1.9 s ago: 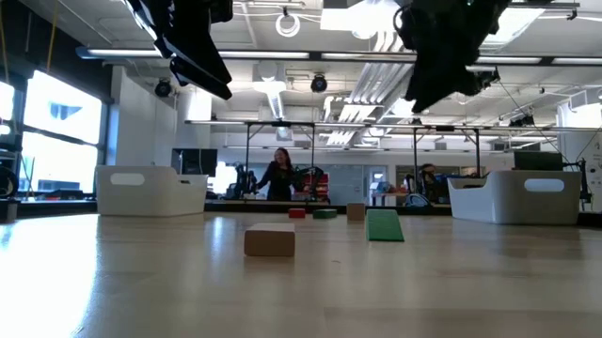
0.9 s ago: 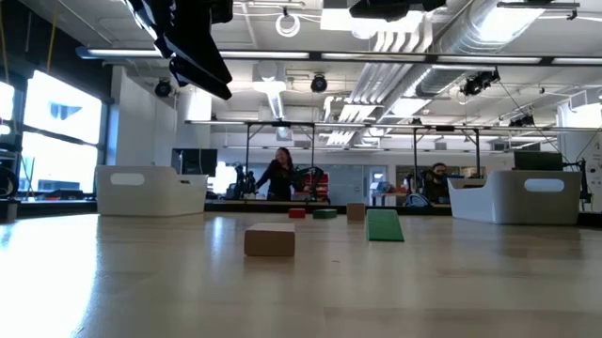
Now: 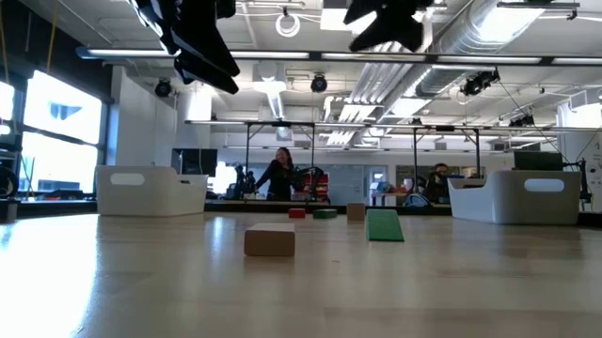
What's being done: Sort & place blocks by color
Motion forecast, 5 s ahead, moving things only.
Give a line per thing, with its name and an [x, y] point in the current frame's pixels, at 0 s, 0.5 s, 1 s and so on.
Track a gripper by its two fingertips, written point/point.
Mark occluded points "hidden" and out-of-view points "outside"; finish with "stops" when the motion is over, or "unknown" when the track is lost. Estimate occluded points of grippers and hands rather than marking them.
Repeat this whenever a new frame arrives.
green wedge block: [384, 225] [384, 225] [384, 225] [384, 225] [384, 225] [384, 225] [386, 226] [382, 212] [377, 194] [344, 122] [318, 41]
robot's left gripper: [238, 90]/[239, 75] [238, 90]/[240, 76] [239, 91]/[241, 79] [239, 91]/[241, 80] [239, 91]/[241, 80] [239, 97]/[241, 87] [239, 115]/[240, 108] [239, 116]/[241, 108] [240, 116]/[241, 108] [243, 107]/[237, 97] [276, 72]/[274, 58]
robot's right gripper: [343, 22]/[349, 46] [371, 94]/[390, 114] [378, 170]/[405, 180] [372, 192]/[400, 198] [364, 184]/[395, 193] [367, 202]/[400, 210] [362, 215]/[395, 222] [373, 225]/[394, 228] [358, 201]/[374, 204] [324, 113]/[335, 117] [298, 30]/[304, 39]

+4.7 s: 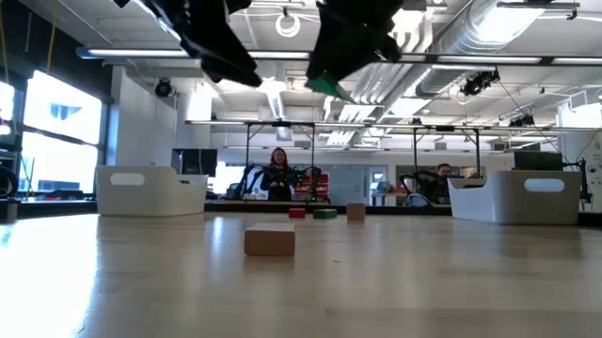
green wedge block: [328, 87] [311, 10] hidden hidden hidden hidden hidden [258, 82] [215, 123] [177, 142] [166, 156]
robot's left gripper: [259, 86]/[255, 72] [280, 64]/[278, 45] [301, 7]/outside outside outside outside [298, 19]/[296, 8] [265, 96]/[268, 91] [214, 128]/[219, 128] [170, 147]/[177, 148] [161, 161]/[168, 162]
robot's right gripper: [311, 81]/[320, 86] [301, 1]/[306, 10] outside outside outside outside outside outside outside [313, 15]/[325, 29] [331, 58]/[346, 69]

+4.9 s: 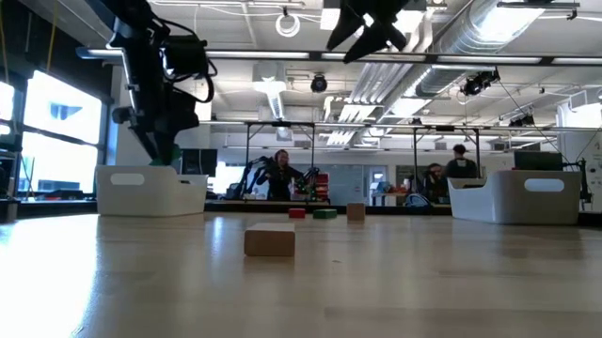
tan wooden block: [356, 211] [356, 211] [356, 211] [356, 211] [356, 212] [356, 212] [354, 203] [350, 179] [341, 157] [314, 142] [292, 113]
robot's left gripper: [160, 159]/[167, 161] [160, 161]/[171, 163] [162, 160]/[176, 162] [173, 157]/[185, 159] [196, 137]/[206, 139] [198, 135]/[207, 137] [198, 136]/[207, 137] [198, 136]/[208, 137] [201, 137]/[210, 137] [215, 134]/[223, 127] [224, 127]/[224, 119]
robot's right gripper: [328, 50]/[342, 62] [332, 91]/[348, 100] [342, 138]/[362, 141] [345, 179]/[367, 180] [344, 195]/[367, 195] [346, 215]/[369, 214] [351, 216]/[361, 215] [344, 190]/[352, 190] [337, 165]/[344, 165] [321, 148]/[328, 150] [296, 114]/[301, 121]

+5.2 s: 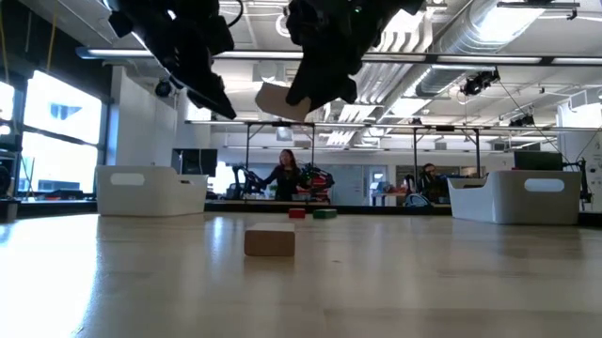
tan wooden block: [283, 101] [272, 88] [260, 75] [255, 72] [252, 78] [229, 92] [165, 83] [38, 71] hidden hidden hidden
robot's left gripper: [234, 116]/[229, 106] [251, 85]/[239, 71] [251, 78]/[238, 61] [257, 71]/[248, 55] [254, 69]/[249, 60] [237, 89]/[233, 82] [176, 76]/[167, 68] [47, 66]/[26, 51] outside outside outside
robot's right gripper: [290, 105]/[294, 113] [282, 92]/[286, 102] [268, 79]/[272, 90] [261, 71]/[265, 83] [262, 74]/[266, 86] [263, 74]/[272, 91] [276, 91]/[286, 104] [293, 111]/[306, 119] [309, 127]/[324, 133] [310, 137]/[326, 144] [312, 152]/[330, 159]

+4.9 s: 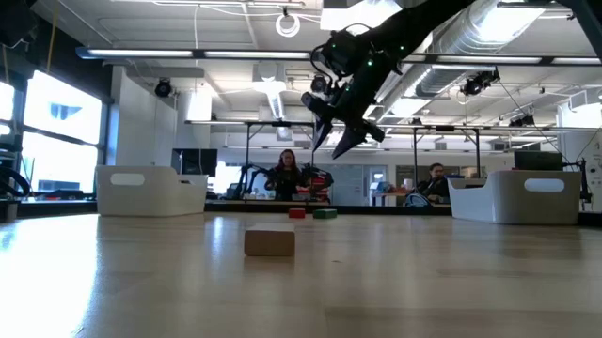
flat green block: [325, 214] [325, 214] [325, 214] [325, 214] [326, 214] [331, 214] [332, 214] [328, 201] [316, 169] [303, 138] [296, 100]
robot's left gripper: outside outside [22, 36]/outside [127, 37]/[113, 22] [137, 37]/[125, 25] [133, 51]/[121, 42] [133, 51]/[121, 42] [131, 53]/[119, 44] [149, 65]/[144, 59] [163, 72]/[161, 69] [197, 53]/[189, 41]
robot's right gripper: [314, 150]/[331, 157] [300, 142]/[317, 152] [304, 154]/[321, 162] [315, 185]/[335, 190] [315, 203]/[337, 210] [319, 217]/[340, 223] [332, 224]/[342, 226] [329, 214]/[336, 216] [315, 176]/[322, 179] [304, 151]/[310, 154] [292, 82]/[296, 89]

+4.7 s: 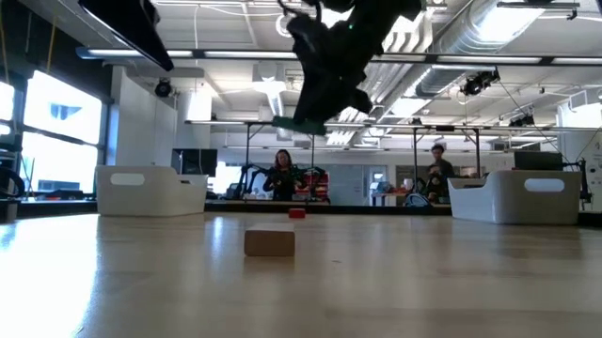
flat green block: [298, 125] [294, 84] [290, 43] [285, 8] [280, 1] [277, 0] [274, 1] [258, 27] [223, 82] [195, 115] [173, 137]
robot's left gripper: [173, 70]/[168, 64] [211, 36]/[201, 18] [232, 32]/[228, 5] [251, 3]/outside [256, 2]/outside outside outside [248, 10]/[244, 1] [216, 83]/[216, 80] [190, 107]/[192, 108] [172, 122]/[177, 123]
robot's right gripper: [298, 127]/[303, 132] [292, 54]/[295, 62] [293, 10]/[294, 21] [285, 1]/[286, 11] outside outside outside outside/[274, 20] [272, 9]/[280, 30] [277, 17]/[285, 37] [277, 18]/[285, 38]

